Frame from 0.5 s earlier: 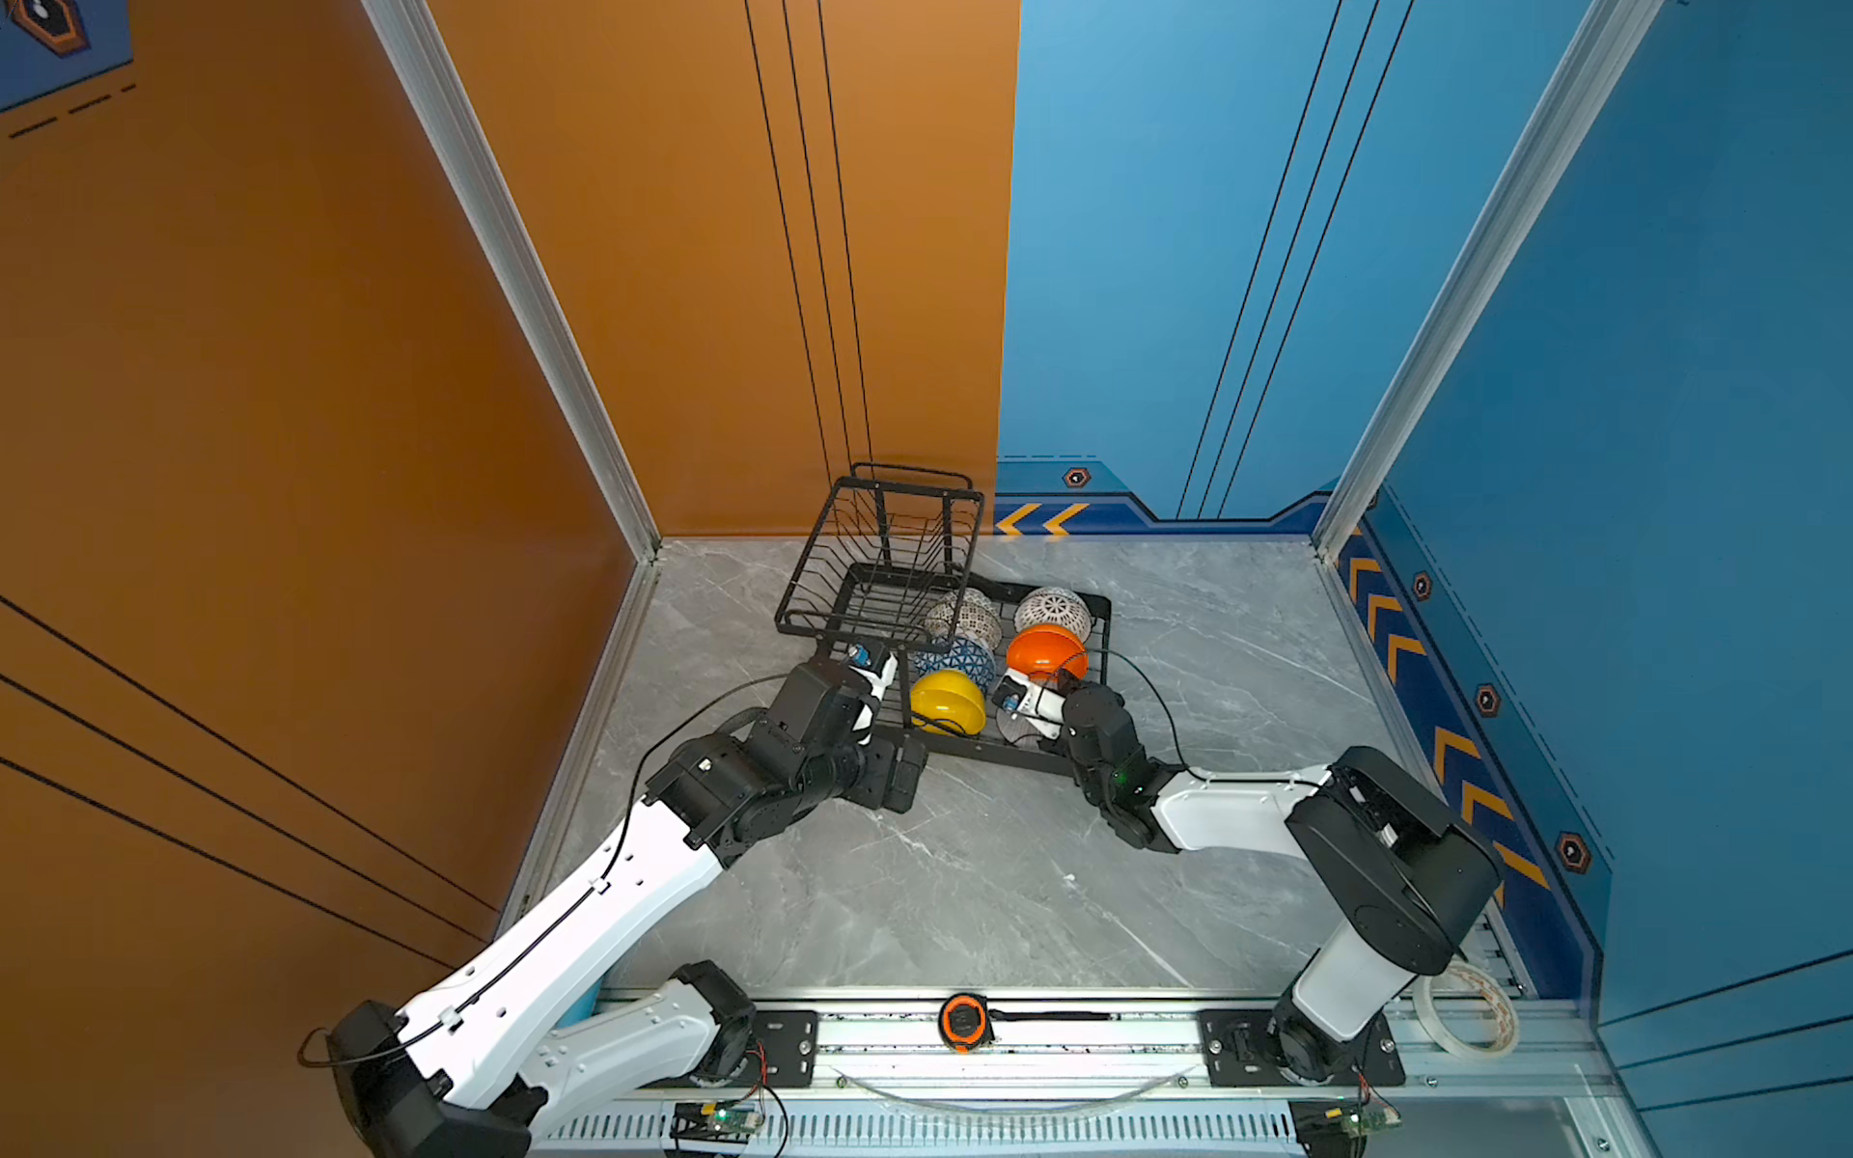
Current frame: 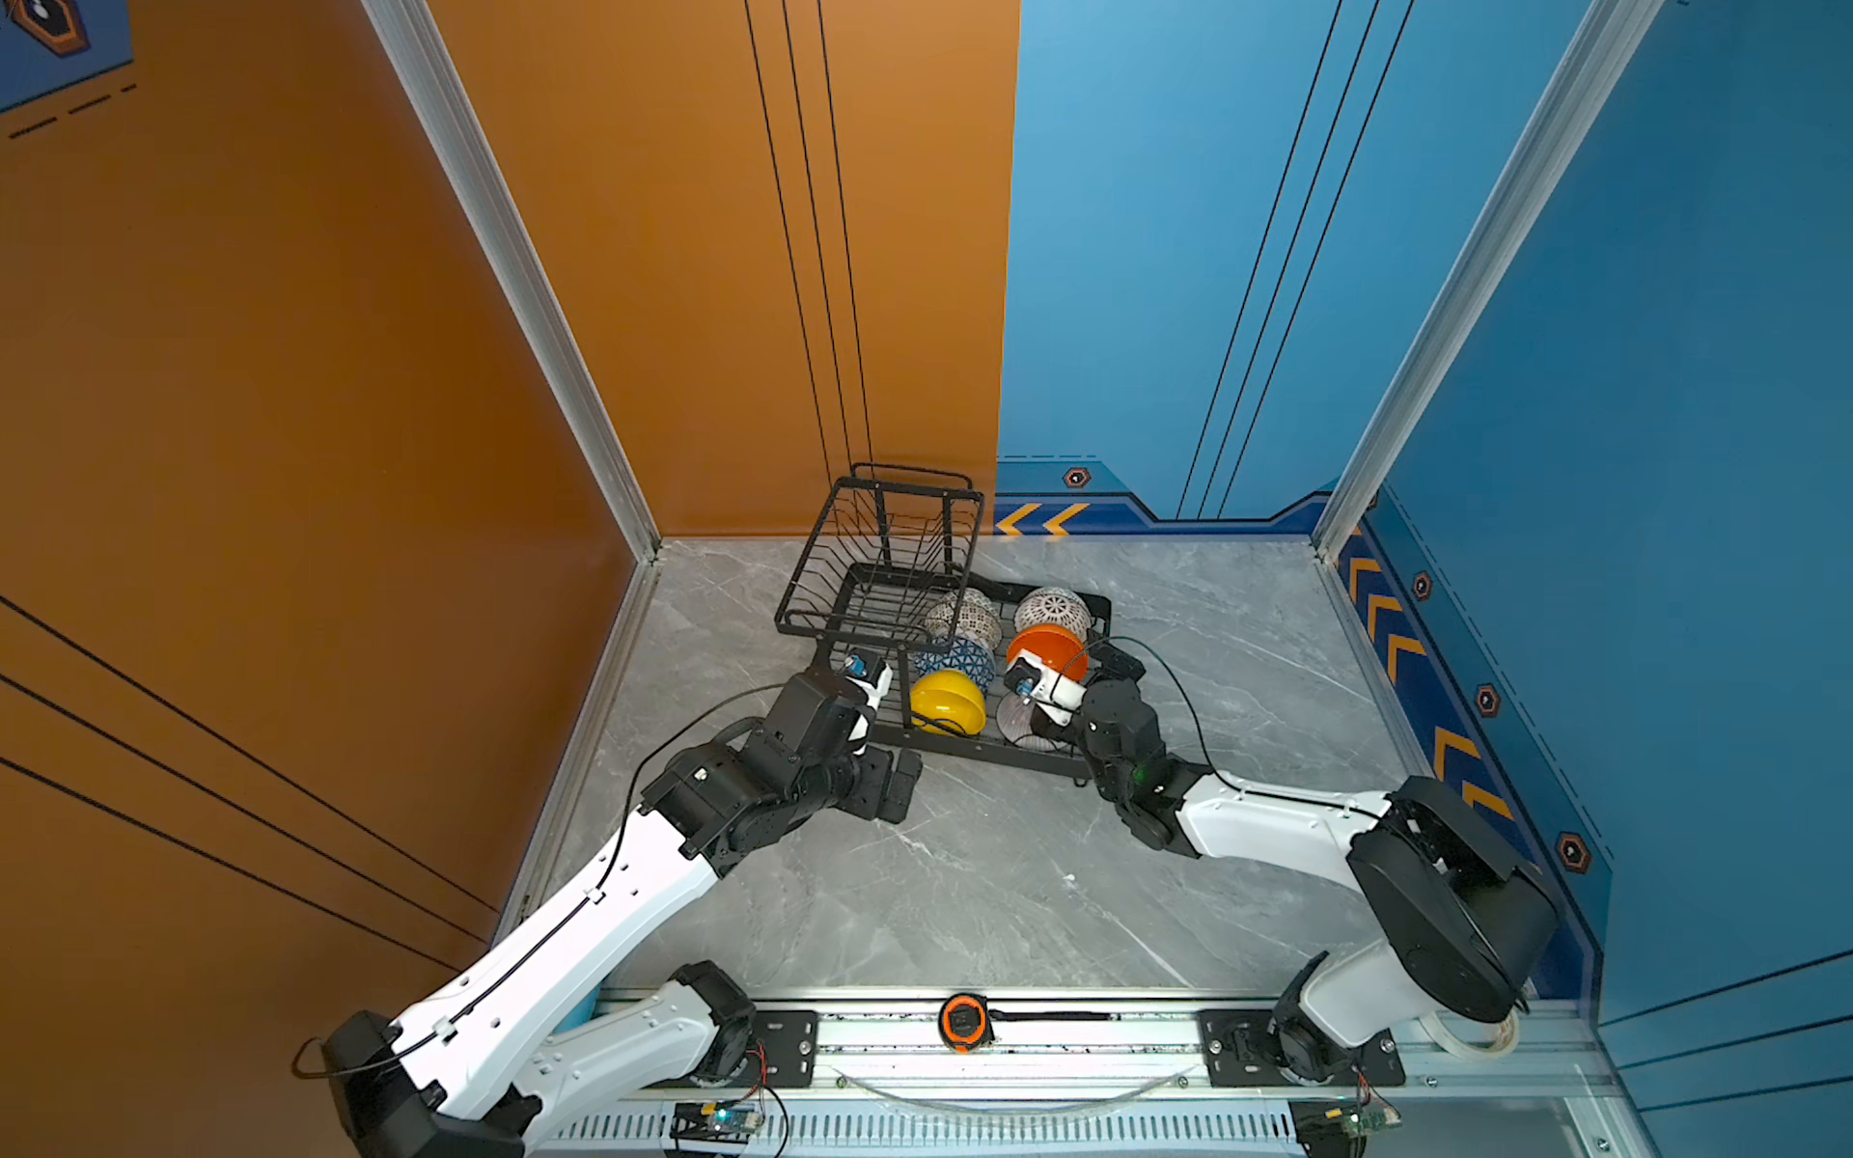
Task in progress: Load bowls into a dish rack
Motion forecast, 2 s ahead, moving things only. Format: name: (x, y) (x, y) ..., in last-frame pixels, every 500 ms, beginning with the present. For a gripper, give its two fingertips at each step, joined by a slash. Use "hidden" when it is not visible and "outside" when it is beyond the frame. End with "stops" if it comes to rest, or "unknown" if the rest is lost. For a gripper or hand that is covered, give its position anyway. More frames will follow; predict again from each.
robot's left gripper: (844, 743)/(918, 769) (832, 736)/(907, 760) (728, 728)/(807, 724) (684, 740)/(757, 721) (713, 719)/(781, 710)
robot's right gripper: (1048, 683)/(1092, 632) (1093, 651)/(1167, 610) (1255, 696)/(1347, 714) (1247, 725)/(1326, 748) (1218, 691)/(1292, 706)

